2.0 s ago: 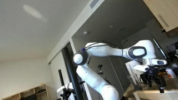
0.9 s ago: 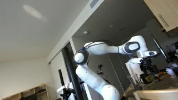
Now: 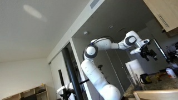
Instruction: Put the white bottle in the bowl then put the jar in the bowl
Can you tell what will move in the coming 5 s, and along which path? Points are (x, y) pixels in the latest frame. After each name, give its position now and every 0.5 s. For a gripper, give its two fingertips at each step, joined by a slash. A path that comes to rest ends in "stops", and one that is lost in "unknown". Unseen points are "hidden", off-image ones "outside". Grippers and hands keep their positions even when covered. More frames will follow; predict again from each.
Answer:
gripper: (157, 60)/(150, 61) (163, 65)/(155, 65) (166, 74)/(157, 74) (159, 72)/(152, 71) (156, 71)/(150, 70) (163, 67)/(157, 66) (167, 69)/(162, 69) (167, 70)/(164, 70) (168, 68)/(163, 68) (167, 69)/(163, 68) (170, 70)/(166, 70)

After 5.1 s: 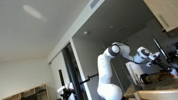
white bottle with orange label: (174, 73) (175, 72) (175, 72) (175, 72) (175, 72) (177, 71) (177, 68) (177, 66) hidden hidden hidden
gripper: (171, 71)/(167, 70) (173, 71)/(169, 71) (175, 70)/(171, 69) (175, 70)/(172, 69) (175, 70)/(173, 69) outside/(177, 67) outside outside (153, 52)/(154, 51) (150, 53)/(151, 52) (148, 53)/(149, 52)

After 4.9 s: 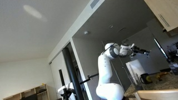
gripper: (148, 54)/(149, 52) (145, 57)/(146, 56) (143, 63)/(145, 60) (141, 63)/(145, 60) (144, 64)/(147, 63) (144, 64)/(147, 63) (136, 70)/(138, 69) (131, 71)/(133, 70) (131, 71)/(134, 71) (129, 71)/(134, 72) (127, 71)/(132, 71)

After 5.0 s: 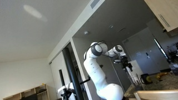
clear plastic jar: (135, 82) (135, 82) (135, 82) (135, 82) (135, 82) (135, 82) (136, 82) (137, 81) (139, 78) (143, 74) (155, 67)
gripper: (127, 71)/(132, 71) (125, 73)/(130, 72) (130, 77)/(135, 76) (129, 77)/(134, 76) (129, 77)/(135, 76) (129, 77)/(134, 77) (129, 77)/(134, 77) (131, 78)/(133, 77) (133, 75)/(134, 75) (134, 70)/(135, 70) (144, 64)/(146, 63)

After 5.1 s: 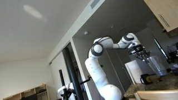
clear plastic jar: (157, 66) (175, 60) (177, 61) hidden hidden (175, 64) (175, 63) (176, 63) (176, 62) (177, 67) (175, 69)
gripper: (148, 63)/(149, 62) (172, 58)/(173, 58) (177, 54)/(177, 54) (177, 48)/outside (164, 48)/(164, 48) (169, 56)/(170, 56) (177, 55)/(177, 55) outside outside outside (174, 62)/(174, 61)

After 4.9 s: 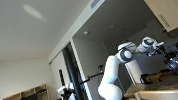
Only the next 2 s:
gripper: (175, 61)/(175, 61) (167, 62)/(168, 61) (160, 57)/(159, 57) (153, 59)/(151, 61) (152, 59)/(150, 61)

